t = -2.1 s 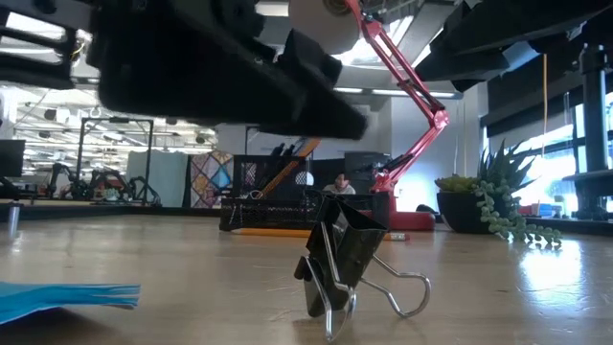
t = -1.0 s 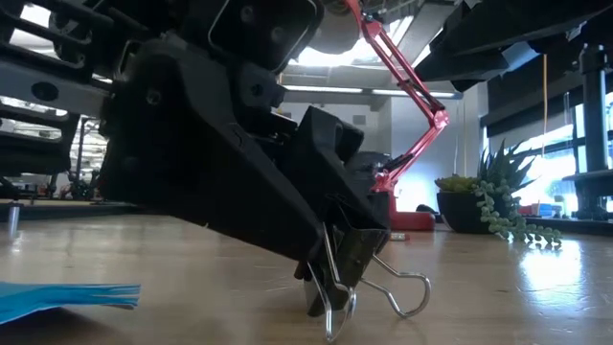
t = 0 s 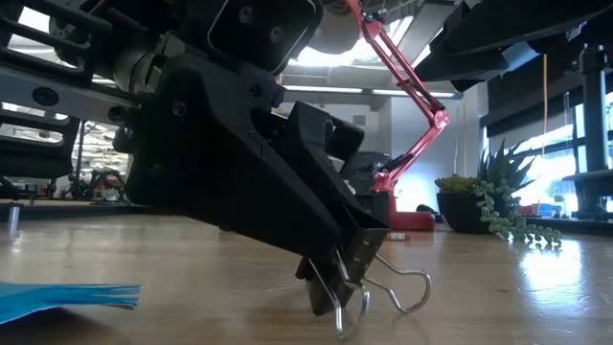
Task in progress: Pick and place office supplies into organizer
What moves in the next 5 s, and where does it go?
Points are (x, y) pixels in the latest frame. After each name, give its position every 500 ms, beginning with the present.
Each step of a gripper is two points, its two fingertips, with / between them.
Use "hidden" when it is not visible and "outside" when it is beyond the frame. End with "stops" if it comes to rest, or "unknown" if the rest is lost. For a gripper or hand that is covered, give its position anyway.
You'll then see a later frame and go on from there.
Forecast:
black binder clip: (351, 264) (364, 266) (368, 268) (341, 218) (306, 156) (288, 144) (283, 181) (279, 205) (279, 211) stops
robot's left gripper: (360, 244)/(331, 247) (352, 244)/(340, 246) (350, 244)/(344, 245) (323, 153)/(317, 151) (293, 102)/(292, 102) (281, 151)/(281, 151) (281, 165)/(282, 165) (278, 201)/(278, 202) (280, 197)/(280, 201) (288, 148)/(287, 151) (311, 144)/(308, 144)
robot's right gripper: (448, 37)/(419, 65) (449, 38)/(419, 65) (449, 38)/(419, 65) (449, 38)/(419, 65) (449, 38)/(419, 65) (456, 56)/(425, 79) (445, 68)/(418, 87) (440, 76)/(415, 93) (440, 77)/(415, 95) (443, 84)/(419, 101) (445, 87)/(420, 104)

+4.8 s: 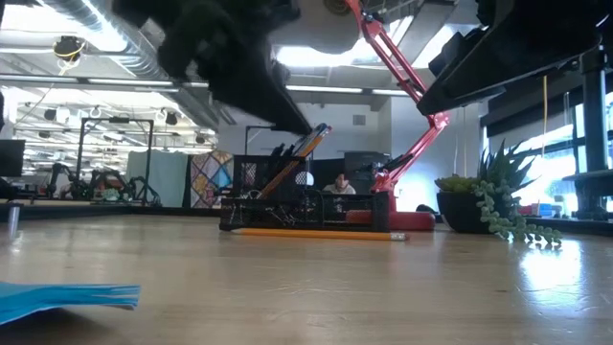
yellow pencil: (319, 234) (319, 234) (319, 234) (318, 234) (311, 237) (299, 241) (293, 244) stops
robot's left gripper: (309, 129)/(305, 128) (300, 167)/(297, 166) (293, 207)/(287, 211) (293, 232)/(289, 239) (274, 250)/(271, 253) (249, 263)/(247, 264) (243, 262)/(241, 264) stops
robot's right gripper: (444, 86)/(420, 103) (445, 89)/(421, 105) (446, 90)/(421, 105) (447, 92)/(421, 106) (447, 92)/(421, 107) (446, 88)/(424, 107) (383, 164)/(374, 166) (430, 173)/(420, 177) (406, 219)/(399, 217) (390, 256)/(385, 249) (393, 261)/(388, 254)

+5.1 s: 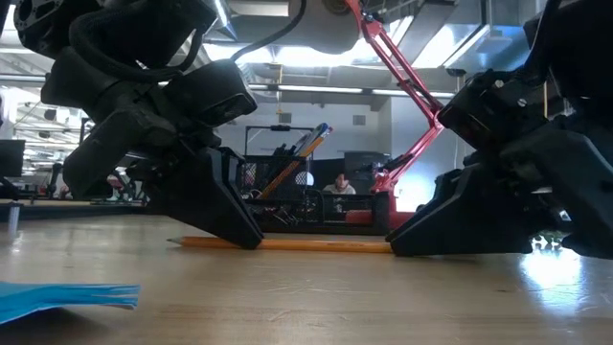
yellow pencil: (292, 244) (291, 244) (290, 243) (292, 243) (300, 241) (302, 230) (311, 203) (325, 172) (325, 139) (317, 119) (310, 120)
robot's left gripper: (243, 262)/(241, 263) (243, 262)/(241, 263) (244, 261)/(242, 263) (255, 250)/(252, 253) (252, 210)/(238, 213) (229, 165)/(199, 159) (233, 168)/(210, 168) (229, 171)/(203, 171) (118, 233)/(66, 234) (99, 240)/(45, 242) (99, 240)/(45, 243)
robot's right gripper: (392, 260)/(387, 252) (392, 271)/(389, 262) (386, 273)/(385, 268) (387, 274)/(386, 271) (385, 270)/(385, 268) (385, 240)/(384, 239) (391, 197)/(390, 197) (395, 137)/(393, 136) (379, 82)/(377, 81) (360, 71)/(358, 70) (354, 87)/(353, 86)

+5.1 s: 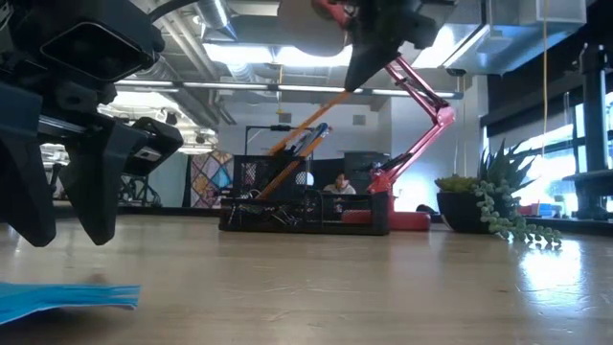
yellow pencil: (308, 122) (293, 146) (293, 151) (292, 157) stops
blue sticky note pad: (43, 300) (43, 300) (43, 300) (43, 300) (43, 300) (43, 300) (42, 300) (41, 301) (96, 303) (241, 262) (243, 259)
robot's left gripper: (99, 240)/(45, 243) (101, 240)/(48, 243) (101, 240)/(49, 243) (101, 240)/(49, 243) (102, 240)/(49, 242) (47, 187)/outside (34, 93)/outside outside (71, 287)/outside (233, 243)/(214, 255) (222, 192)/(202, 196)
robot's right gripper: (350, 86)/(348, 86) (335, 109)/(334, 107) (334, 121)/(333, 119) (334, 122)/(332, 118) (342, 98)/(340, 95) (372, 31)/(367, 35) (375, 35)/(365, 41) (358, 4)/(346, 12) (373, 59)/(352, 60) (396, 138)/(374, 129) (379, 211)/(366, 193)

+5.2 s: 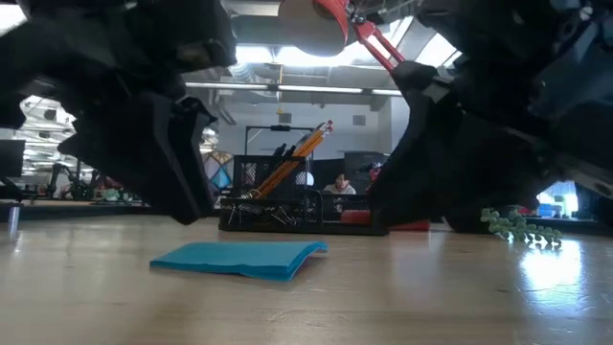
blue sticky note pad: (243, 258) (243, 258) (243, 258) (247, 258) (252, 257) (257, 257) (265, 256) (273, 255) (278, 255) stops
robot's left gripper: (208, 212)/(193, 219) (193, 247)/(176, 258) (198, 247)/(182, 258) (199, 247)/(183, 258) (208, 246)/(194, 256) (214, 244)/(200, 254) (223, 241)/(212, 250) (230, 242)/(220, 249) (232, 241)/(223, 247) (232, 257)/(225, 264) (233, 259)/(227, 265)
robot's right gripper: (376, 217)/(364, 200) (368, 207)/(357, 190) (361, 210)/(347, 191) (349, 225)/(334, 202) (342, 220)/(326, 196) (347, 237)/(330, 215) (343, 254)/(327, 230) (348, 263)/(330, 239) (350, 260)/(332, 238) (349, 275)/(329, 251) (343, 276)/(326, 251)

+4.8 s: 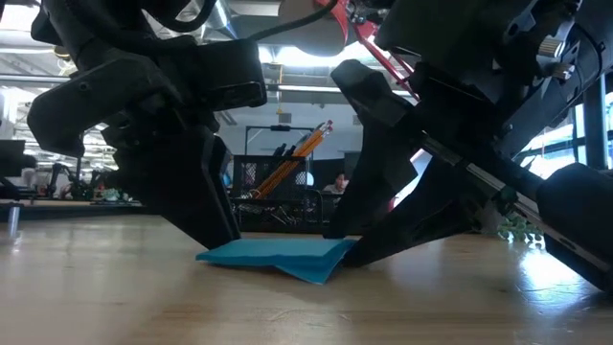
blue sticky note pad: (281, 256) (282, 255) (287, 245) (311, 197) (335, 149) (344, 163) (347, 191) (349, 207) (349, 219) (349, 225) (349, 225)
robot's left gripper: (234, 258)/(227, 265) (232, 260)/(224, 267) (231, 261)/(223, 268) (208, 220)/(194, 225) (166, 228)/(150, 237) (157, 223)/(139, 234) (158, 222)/(140, 233) (158, 222)/(141, 232) (158, 222)/(141, 232) (169, 187)/(150, 194) (182, 63)/(168, 52)
robot's right gripper: (344, 277)/(326, 252) (336, 262)/(322, 243) (329, 250)/(327, 247) (339, 148)/(339, 147) (348, 112)/(348, 112) (359, 145)/(359, 145) (360, 189)/(360, 189) (361, 196)/(361, 193) (346, 178)/(350, 172) (362, 74)/(363, 76) (441, 29)/(435, 40)

